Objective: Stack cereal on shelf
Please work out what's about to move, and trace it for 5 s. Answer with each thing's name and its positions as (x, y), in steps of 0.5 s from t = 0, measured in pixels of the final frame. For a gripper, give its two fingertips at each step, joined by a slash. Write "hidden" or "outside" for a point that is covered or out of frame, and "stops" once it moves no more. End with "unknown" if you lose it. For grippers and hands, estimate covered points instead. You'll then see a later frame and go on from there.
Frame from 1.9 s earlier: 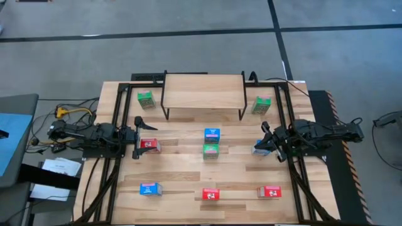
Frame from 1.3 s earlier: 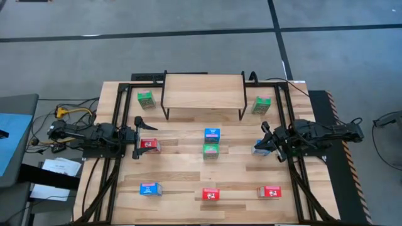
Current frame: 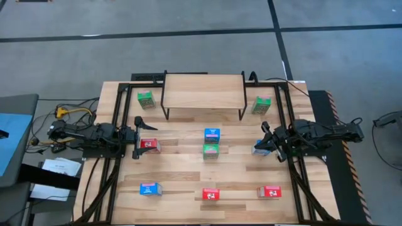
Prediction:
robot's right gripper: (255, 148)/(254, 146) (255, 148)/(254, 146) (255, 148)/(254, 146) (255, 147)/(254, 145) (258, 143)/(257, 141) (263, 131)/(262, 126) (277, 114)/(275, 103) (305, 104)/(302, 91) (305, 105)/(302, 91) (268, 117)/(268, 107) (266, 128)/(267, 119)

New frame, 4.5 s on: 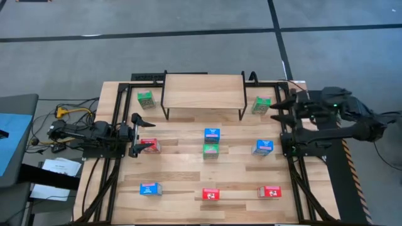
robot's right gripper: (268, 117)/(268, 107) (266, 128)/(267, 119) (269, 136)/(271, 127) (268, 144)/(268, 134) (266, 148)/(266, 138) (266, 149)/(266, 139) stops

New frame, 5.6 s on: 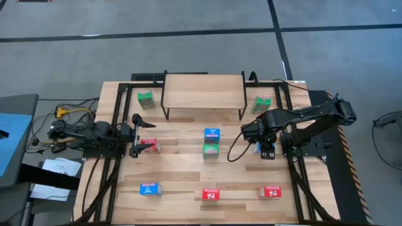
blue cereal box: (263, 147) (263, 147) (263, 147) (263, 147) (263, 147) (263, 147) (264, 147) (264, 146) (260, 144) (251, 135) (243, 109)
robot's right gripper: (267, 150)/(267, 140) (267, 150)/(267, 140) (267, 150)/(267, 140) (268, 151)/(268, 141) (267, 152)/(267, 137) (265, 151)/(266, 137) (265, 150)/(266, 138) (266, 148)/(267, 140) (264, 146)/(264, 139) (255, 138)/(255, 130) (247, 113)/(248, 105)

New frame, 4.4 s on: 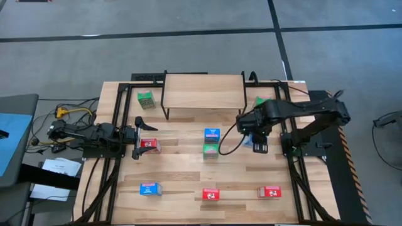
blue cereal box: (253, 140) (245, 114) (237, 89) (240, 79) (241, 82) (239, 86) (237, 90) (237, 89) (236, 87) stops
robot's right gripper: (257, 141)/(257, 133) (248, 118)/(249, 110) (243, 91)/(244, 83) (247, 79)/(249, 71) (243, 90)/(244, 83) (243, 92)/(243, 84) (242, 93)/(243, 85) (242, 92)/(244, 82) (240, 91)/(242, 80) (244, 88)/(246, 77) (241, 96)/(245, 87)

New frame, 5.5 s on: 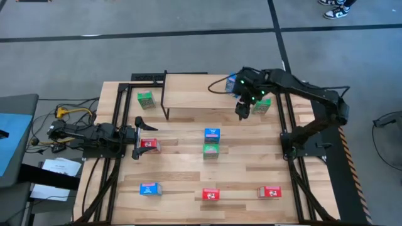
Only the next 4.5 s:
robot's right gripper: (235, 110)/(239, 101) (231, 106)/(236, 97) (232, 99)/(238, 91) (234, 96)/(240, 88) (228, 99)/(234, 92) (226, 94)/(232, 87) (229, 99)/(236, 92) (231, 94)/(238, 87) (230, 93)/(237, 86) (228, 91)/(236, 85)

